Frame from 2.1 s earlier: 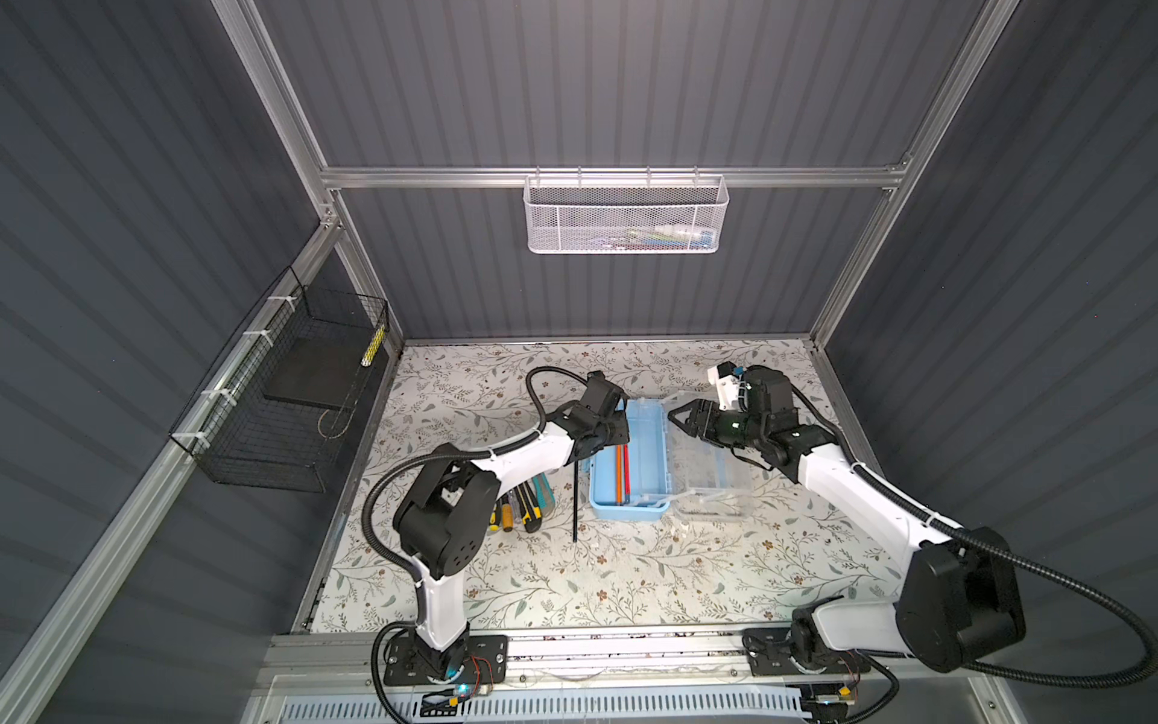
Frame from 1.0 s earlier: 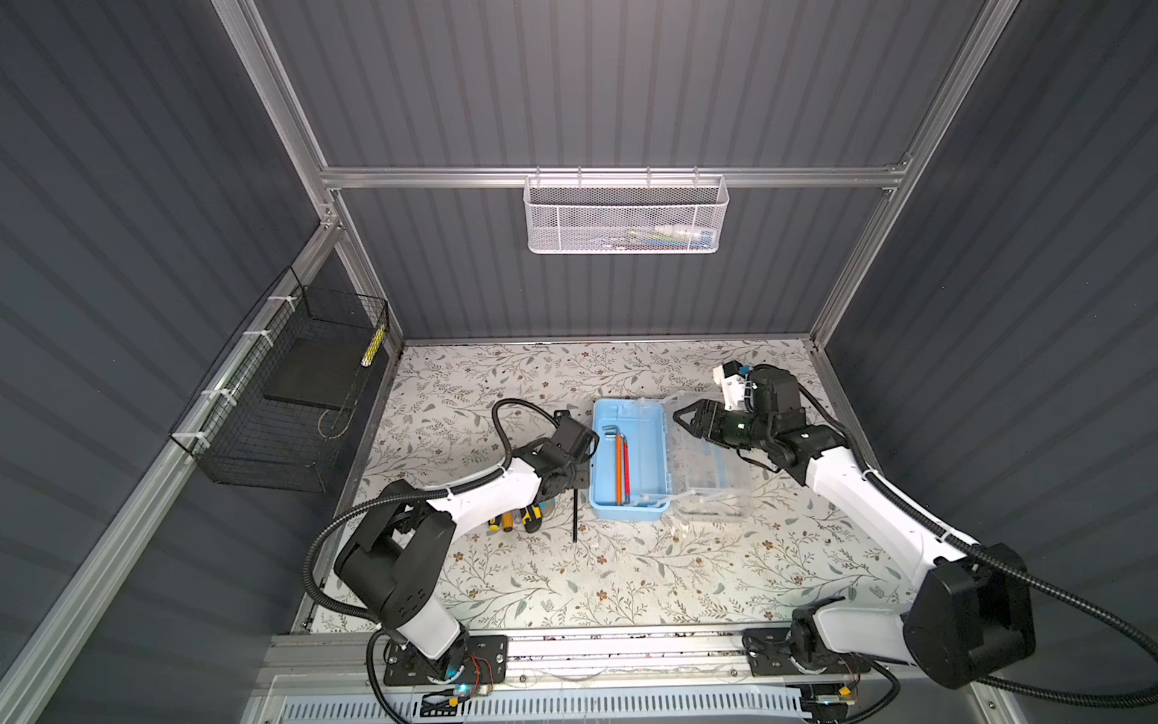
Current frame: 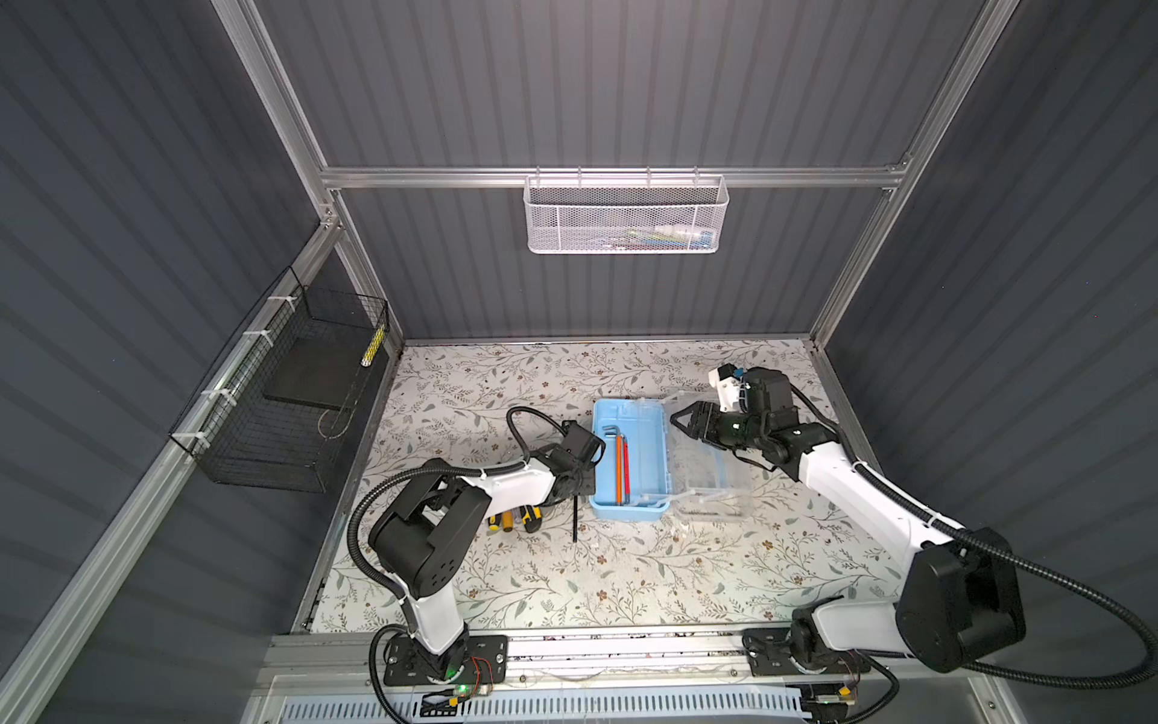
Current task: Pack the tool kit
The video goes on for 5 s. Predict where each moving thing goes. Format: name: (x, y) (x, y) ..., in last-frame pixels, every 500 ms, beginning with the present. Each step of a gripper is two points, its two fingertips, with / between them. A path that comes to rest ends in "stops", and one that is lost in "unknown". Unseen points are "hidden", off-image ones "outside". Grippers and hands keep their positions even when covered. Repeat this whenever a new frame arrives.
black hex key: (575, 496) (574, 496) (569, 495) (560, 494) (555, 491) (549, 473) (578, 458) (601, 452) (603, 456) stops
robot's left gripper: (574, 479)/(581, 479) (574, 477)/(577, 477) (567, 475)/(569, 474) (558, 475)/(560, 475) (553, 468)/(555, 468) (546, 441)/(548, 441) (583, 428)/(585, 428) (603, 431)/(605, 431) (604, 444)/(612, 443) (587, 428)/(604, 428) (577, 434)/(592, 434)

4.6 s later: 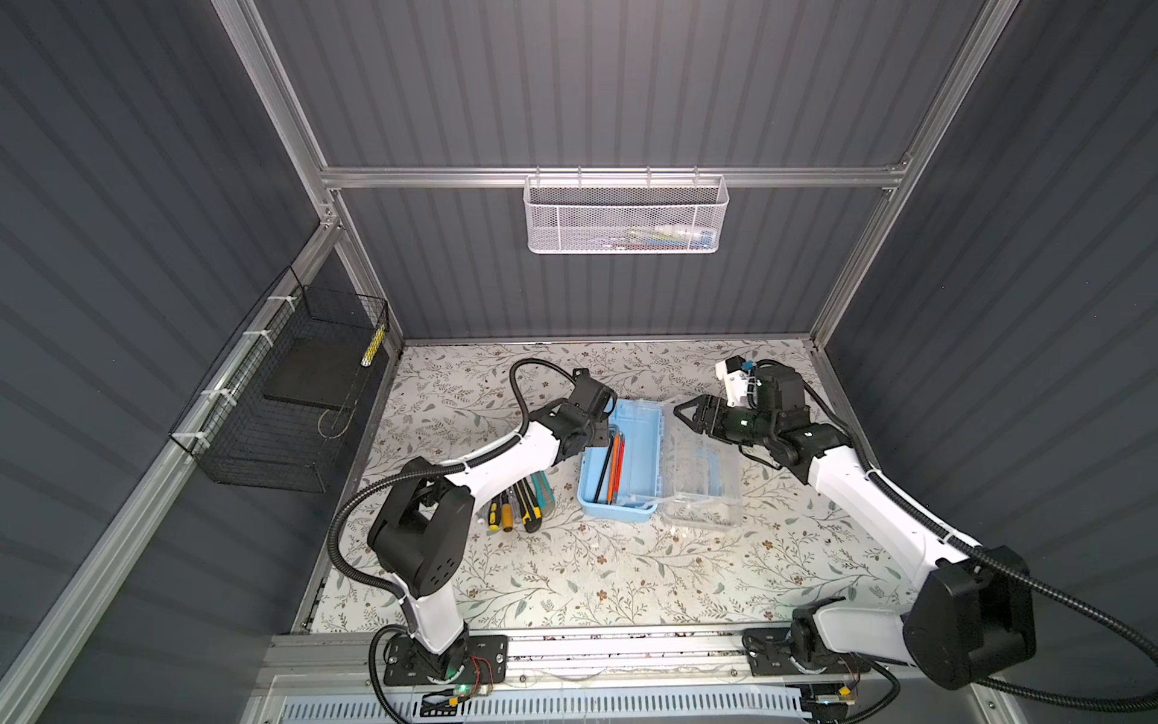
robot's left gripper: (582, 426)/(599, 426) (578, 436)/(592, 436) (587, 428)/(591, 428) (575, 437)/(578, 437) (561, 431)/(584, 428) (528, 429)/(553, 425) (477, 477)/(500, 466) (475, 488)/(490, 480) (477, 484)/(491, 475) (524, 467)/(540, 460) (530, 468)/(548, 461)
robot's right gripper: (676, 410)/(692, 415) (675, 413)/(691, 419) (676, 412)/(693, 419) (676, 412)/(692, 418) (675, 412)/(692, 419) (669, 408)/(689, 411) (593, 428)/(619, 421) (578, 439)/(601, 432) (540, 458)/(562, 447) (581, 451)/(606, 441) (622, 434)/(648, 428)

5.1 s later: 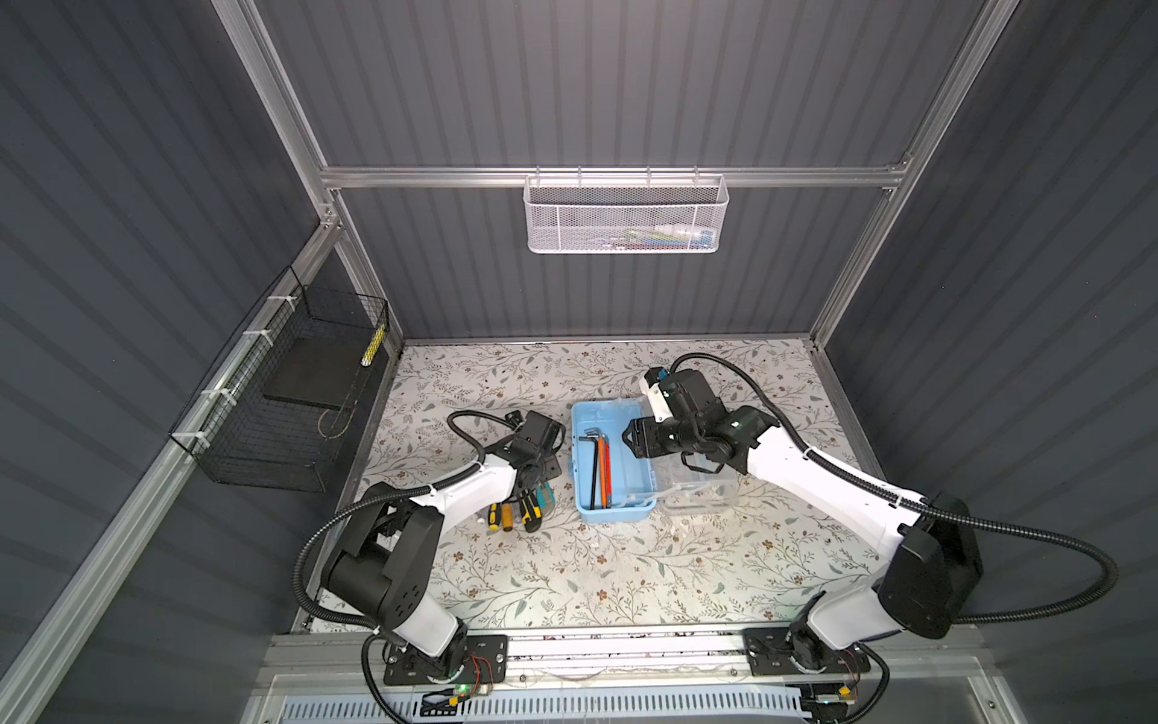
teal utility knife: (539, 481) (539, 481) (539, 481) (541, 476) (543, 470) (560, 457) (616, 430) (646, 438) (651, 441) stops
robot's left gripper: (529, 471)/(548, 464) (533, 481)/(551, 474) (535, 480)/(551, 475) (538, 478)/(551, 475) (538, 477)/(549, 474) (537, 447)/(549, 444) (609, 422)/(620, 419) (639, 432)/(650, 429) (644, 430)/(661, 425) (601, 422)/(624, 419) (525, 485)/(549, 479)
robot's right gripper: (623, 436)/(648, 431) (623, 436)/(648, 432) (621, 437)/(646, 432) (620, 438)/(645, 434) (620, 434)/(645, 430) (627, 426)/(651, 423) (655, 410)/(681, 409) (663, 412)/(689, 412) (662, 414)/(689, 414) (659, 413)/(685, 413) (643, 424)/(668, 423)

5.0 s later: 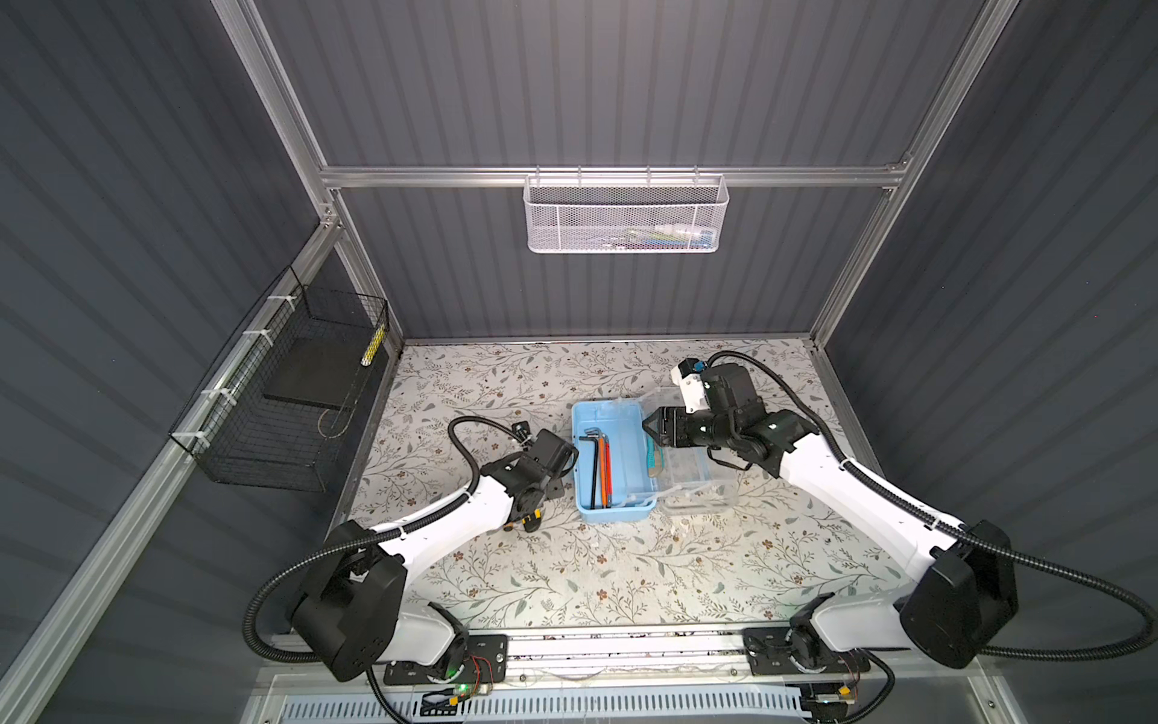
yellow and black utility knife: (525, 500) (525, 500) (525, 500) (526, 500) (529, 499) (545, 476) (594, 437) (635, 434) (640, 438) stops
robot's left gripper: (527, 484)/(551, 478) (515, 496)/(539, 488) (519, 498)/(542, 490) (523, 498)/(542, 491) (524, 497)/(539, 492) (530, 480)/(545, 475) (597, 419)/(612, 416) (629, 433)/(644, 431) (637, 438)/(651, 436) (633, 436)/(653, 433) (598, 414)/(634, 413)
robot's right gripper: (644, 424)/(669, 423) (640, 424)/(665, 423) (639, 426)/(664, 425) (638, 425)/(663, 424) (638, 424)/(663, 423) (641, 419)/(665, 419) (665, 399)/(689, 401) (669, 409)/(693, 412) stops

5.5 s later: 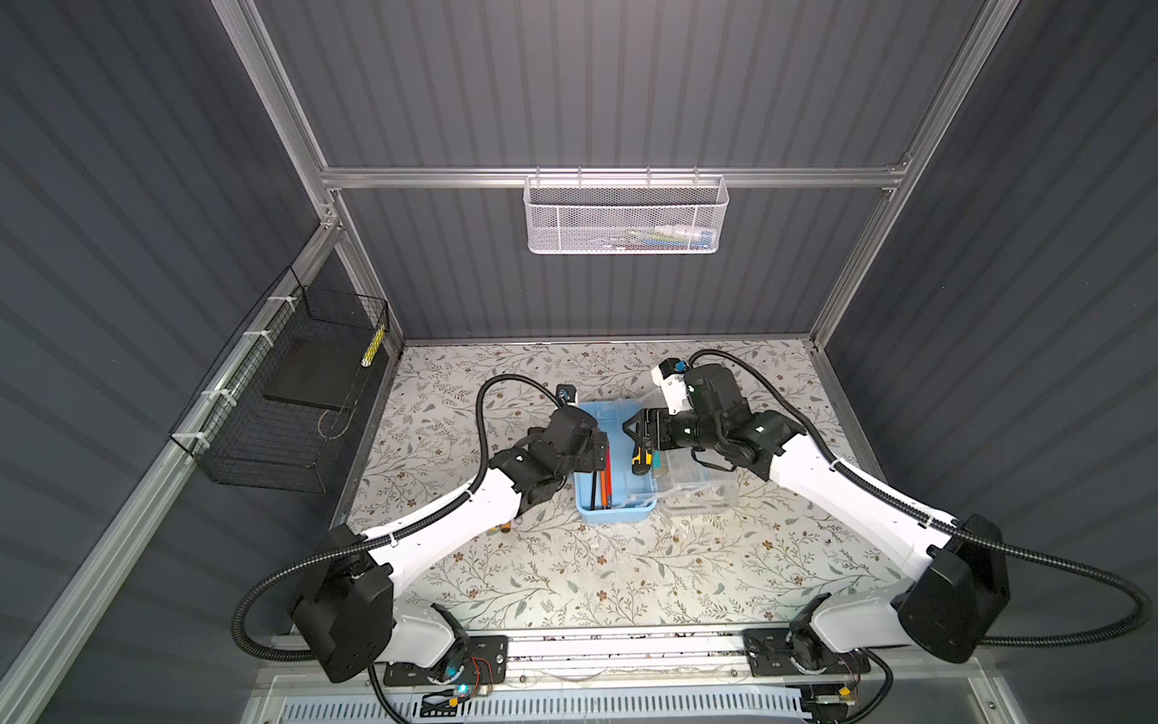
robot's left gripper: (551, 434)/(596, 437) (505, 459)/(543, 455) (486, 479)/(505, 473) (481, 484)/(493, 480) stops
robot's right gripper: (624, 426)/(649, 423) (588, 453)/(612, 447) (575, 459)/(598, 453) (573, 457)/(596, 451) (573, 457)/(597, 450) (577, 452)/(600, 446) (579, 452)/(602, 447) stops

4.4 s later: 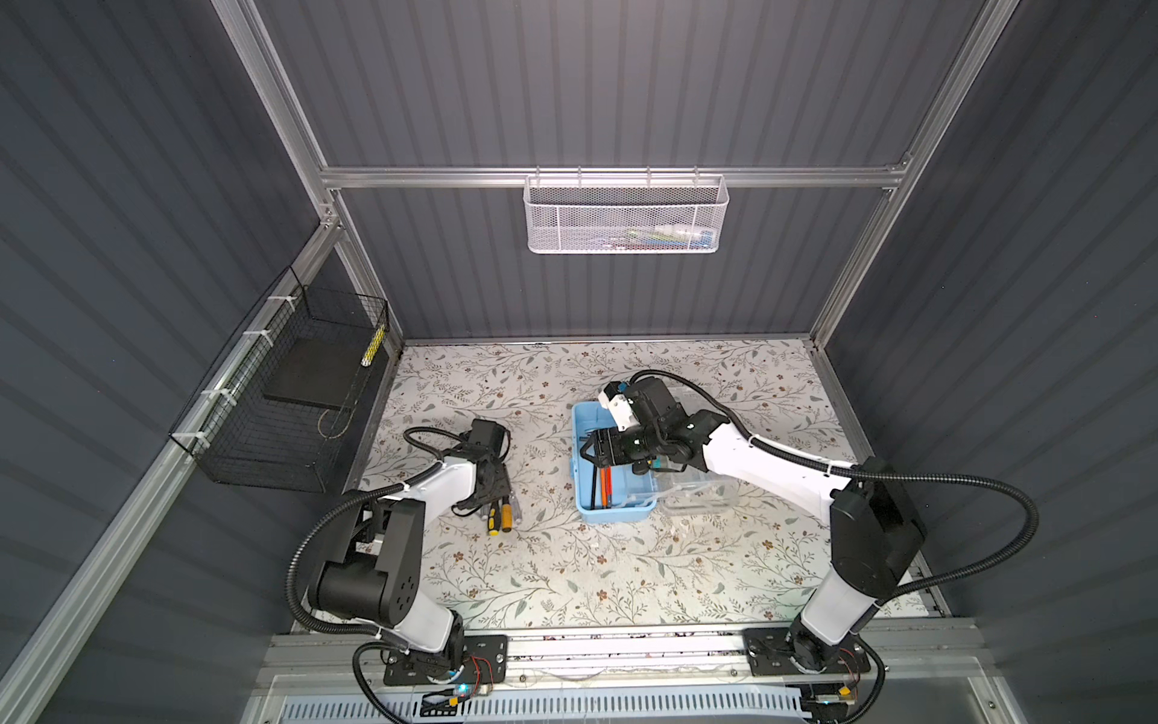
thin metal-shaft screwdriver: (485, 494) (486, 484) (485, 460) (583, 407) (662, 414) (665, 430) (664, 438) (664, 440) hidden (664, 440) (664, 440)
robot's left gripper: (481, 496)/(490, 493) (483, 490)/(489, 488) (480, 461)/(486, 459) (582, 410)/(587, 408) (663, 415)/(667, 414) (677, 431)/(681, 429) (675, 435)/(689, 431) (624, 423)/(641, 421) (497, 457)/(516, 447) (483, 486)/(499, 474) (474, 494)/(488, 481)
robot's right gripper: (582, 451)/(605, 447) (585, 450)/(609, 447) (593, 442)/(616, 439) (648, 405)/(671, 405) (684, 404)/(709, 406) (686, 409)/(711, 412) (685, 411)/(711, 414) (660, 407)/(682, 405) (561, 450)/(580, 438) (531, 493)/(544, 483) (517, 497)/(530, 487)

